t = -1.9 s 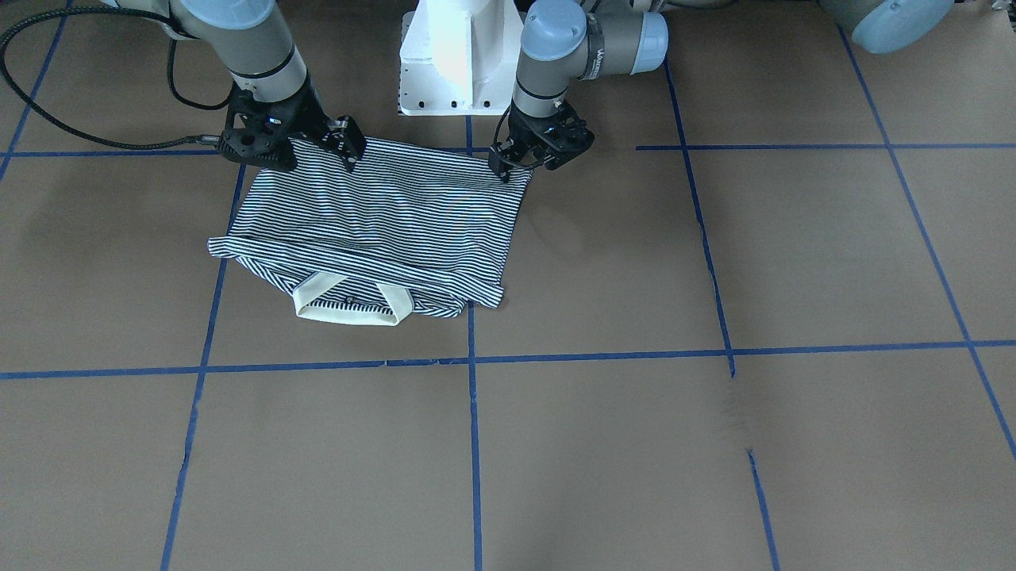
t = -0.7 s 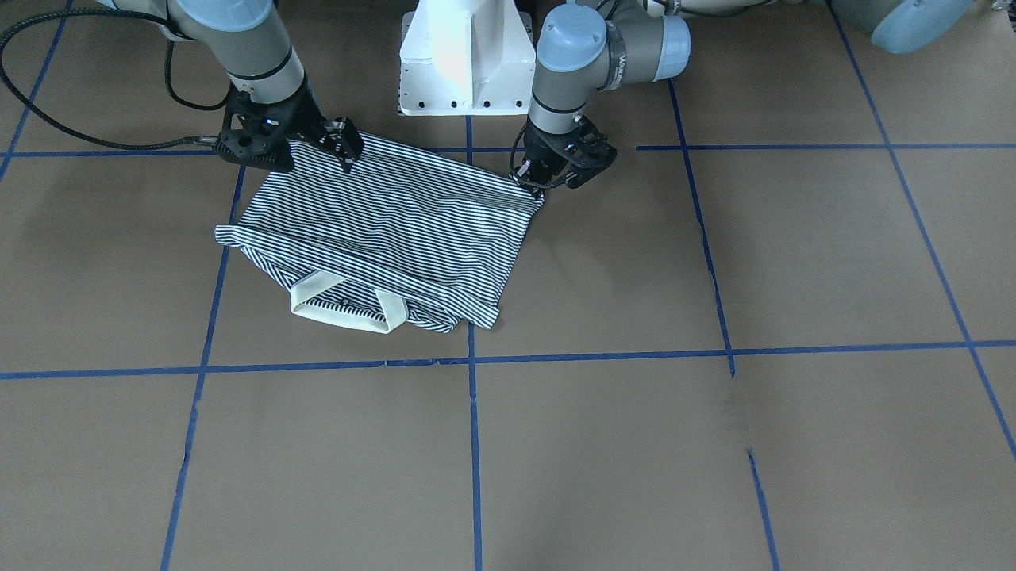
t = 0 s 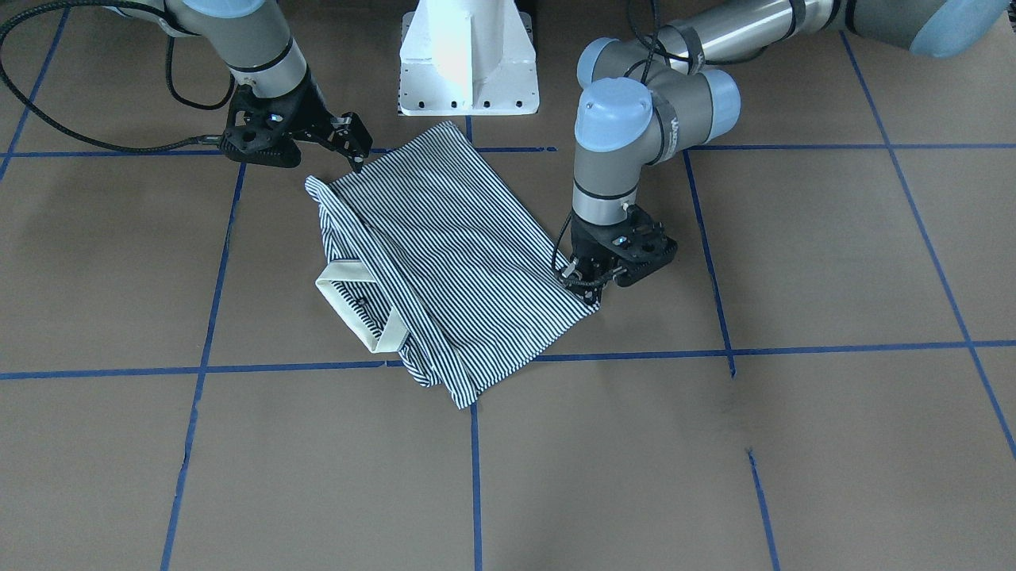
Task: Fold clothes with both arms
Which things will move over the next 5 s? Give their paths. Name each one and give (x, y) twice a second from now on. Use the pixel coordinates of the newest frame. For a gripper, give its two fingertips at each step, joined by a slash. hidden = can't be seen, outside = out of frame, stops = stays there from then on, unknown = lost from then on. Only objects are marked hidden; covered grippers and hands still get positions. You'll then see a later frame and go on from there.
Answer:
striped shirt with white collar: (444, 266) (460, 301) (473, 327) (479, 332) (484, 338) stops
robot's left gripper: (589, 300)/(588, 301) (571, 399)/(570, 400) (568, 456)/(566, 457) (609, 471)/(570, 478) (652, 439)/(590, 446) (668, 307)/(603, 309) (669, 237)/(604, 237) (672, 229)/(607, 227) stops
robot's right gripper: (359, 168)/(301, 161) (366, 181)/(308, 178) (381, 198)/(323, 199) (388, 205)/(330, 206) (406, 228)/(348, 229) (437, 248)/(380, 248) (446, 235)/(392, 233) (440, 226)/(388, 224) (432, 225)/(380, 223) (408, 236)/(354, 235) (362, 242)/(305, 244)

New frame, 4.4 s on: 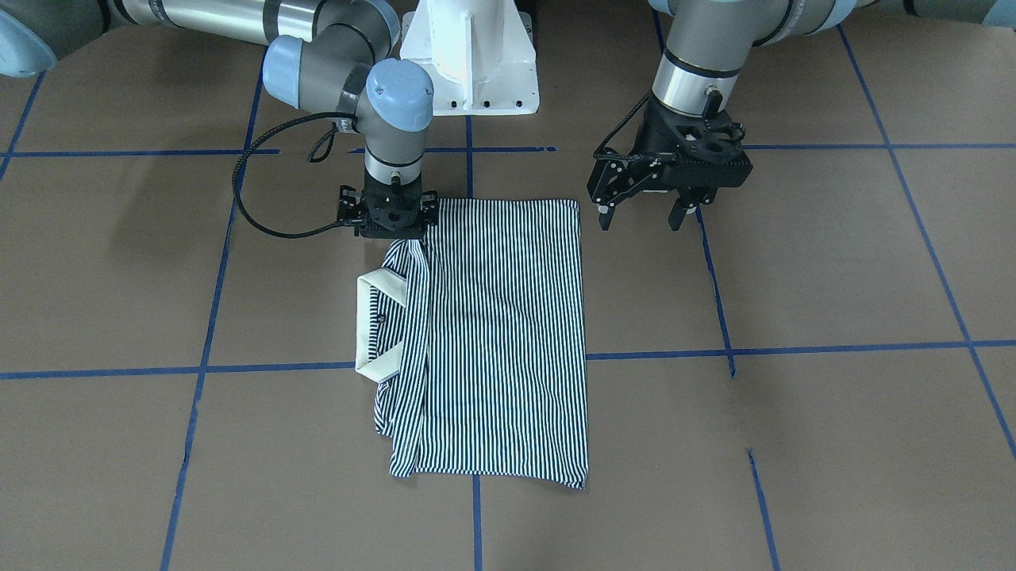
robot's right gripper: (413, 234)/(360, 232) (362, 242)/(305, 244) (411, 260)/(353, 264) (435, 290)/(378, 296) (422, 296)/(366, 304) (403, 305)/(346, 313) (356, 312)/(296, 322) (408, 312)/(348, 322) (437, 306)/(380, 315) (419, 309)/(363, 318) (357, 333)/(296, 343)

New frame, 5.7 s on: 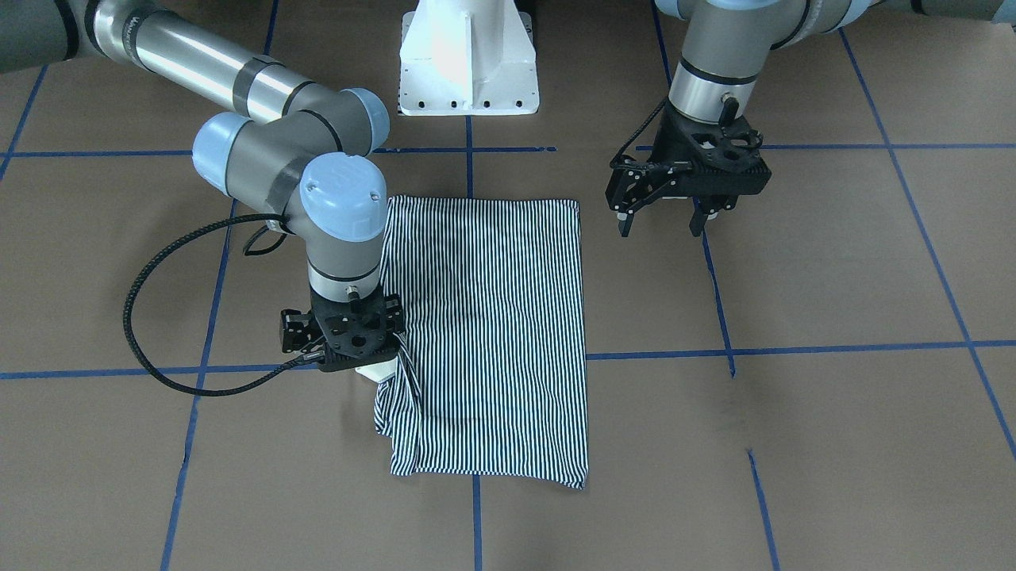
striped shirt with white collar: (484, 338) (484, 338) (484, 338) (478, 340) (464, 346) stops
robot's left gripper: (689, 233)/(624, 232) (729, 234)/(662, 235) (733, 234)/(666, 236) (731, 234)/(665, 236) (729, 233)/(663, 235) (721, 231)/(656, 235) (718, 229)/(653, 233) (716, 229)/(652, 232) (699, 219)/(637, 223) (608, 178)/(559, 192) (587, 207)/(544, 227)
robot's right gripper: (375, 346)/(311, 358) (421, 367)/(361, 377) (420, 373)/(363, 383) (366, 390)/(306, 405) (300, 402)/(232, 424) (342, 377)/(274, 394) (368, 424)/(302, 439) (346, 434)/(282, 447) (361, 418)/(295, 432) (355, 321)/(288, 324) (353, 280)/(288, 281)

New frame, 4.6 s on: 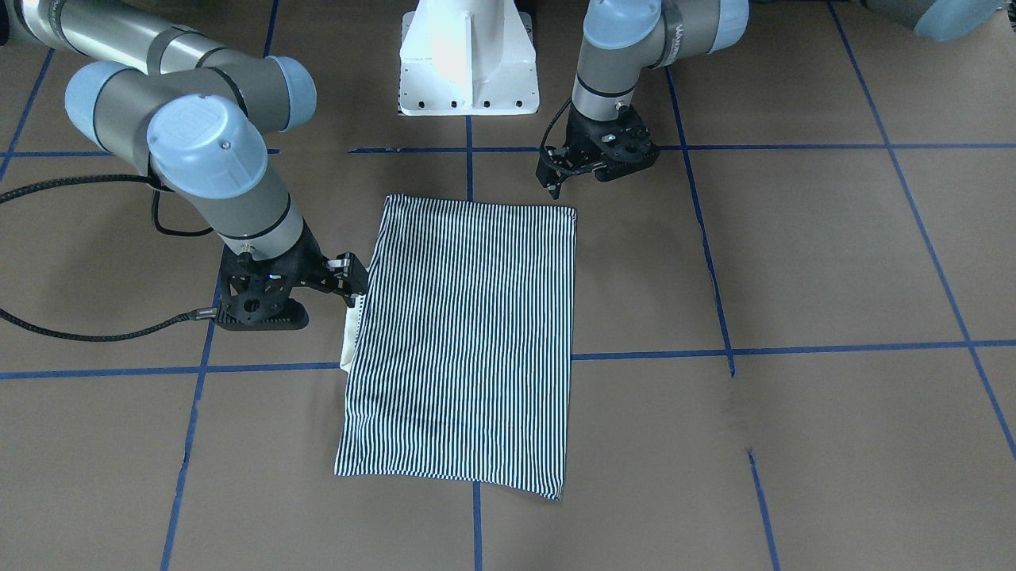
robot's left gripper: (601, 179)/(553, 195) (586, 210)/(543, 230) (582, 208)/(540, 228) (581, 209)/(542, 227) (571, 214)/(548, 226) (554, 216)/(553, 217) (550, 206)/(548, 207) stops
robot's right gripper: (352, 306)/(286, 307) (354, 279)/(289, 280) (356, 278)/(291, 279) (357, 277)/(292, 279) (358, 278)/(293, 278) (360, 276)/(296, 276) (400, 235)/(342, 231) (437, 202)/(391, 182) (435, 213)/(399, 185) (441, 221)/(409, 191) (442, 228)/(411, 197)

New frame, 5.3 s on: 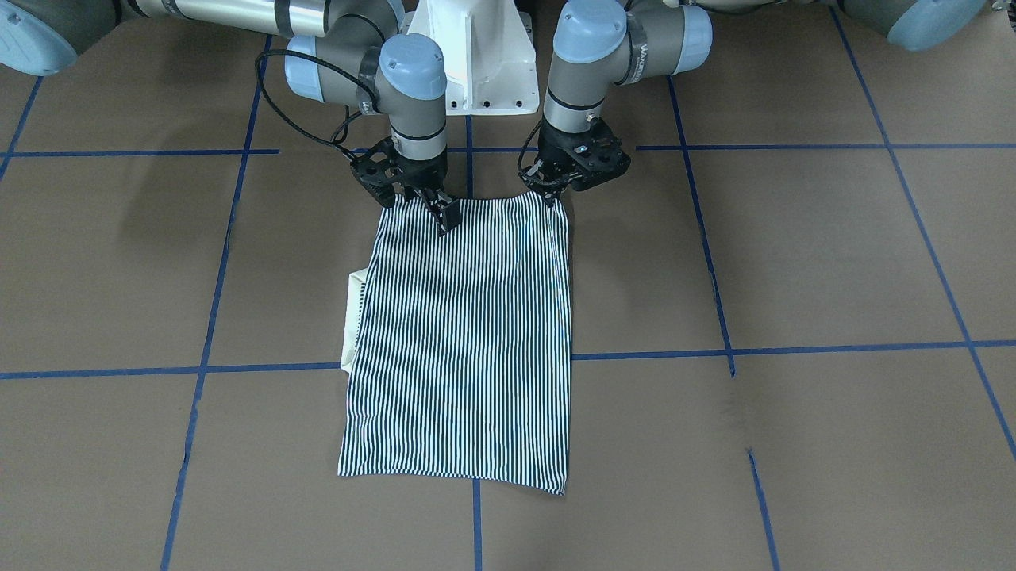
striped shirt with white collar: (462, 343) (462, 343) (462, 343) (463, 330) (464, 312) (469, 291) (479, 267) (479, 274) (479, 282) (481, 300) (483, 318)
robot's left gripper: (549, 203)/(547, 204) (549, 201)/(548, 201) (549, 201)/(548, 201) (548, 201)/(547, 201) (545, 191)/(543, 192) (532, 131)/(531, 132) (539, 131)/(538, 131) (549, 153)/(547, 154) (544, 174)/(542, 175) (548, 209)/(547, 209) (593, 308)/(589, 310)
robot's right gripper: (443, 232)/(412, 200) (451, 236)/(420, 205) (445, 235)/(425, 215) (435, 228)/(432, 225) (425, 210)/(423, 208) (426, 177)/(424, 175) (434, 164)/(432, 162) (428, 185)/(426, 184) (434, 207)/(432, 206) (431, 242)/(429, 241) (449, 347)/(444, 343)

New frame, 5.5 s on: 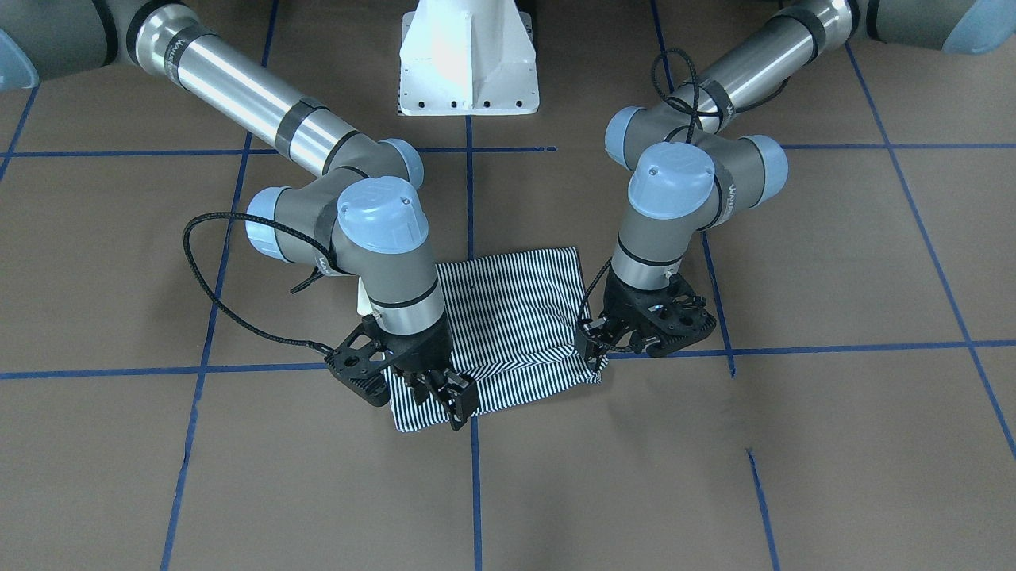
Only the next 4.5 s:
robot's left gripper: (628, 353)/(594, 367) (667, 349)/(614, 368) (825, 349)/(760, 354) outside/(962, 326) outside outside outside outside outside outside
robot's right gripper: (460, 424)/(428, 403) (464, 416)/(409, 392) (319, 417)/(249, 405) (14, 367)/outside outside outside outside outside outside outside

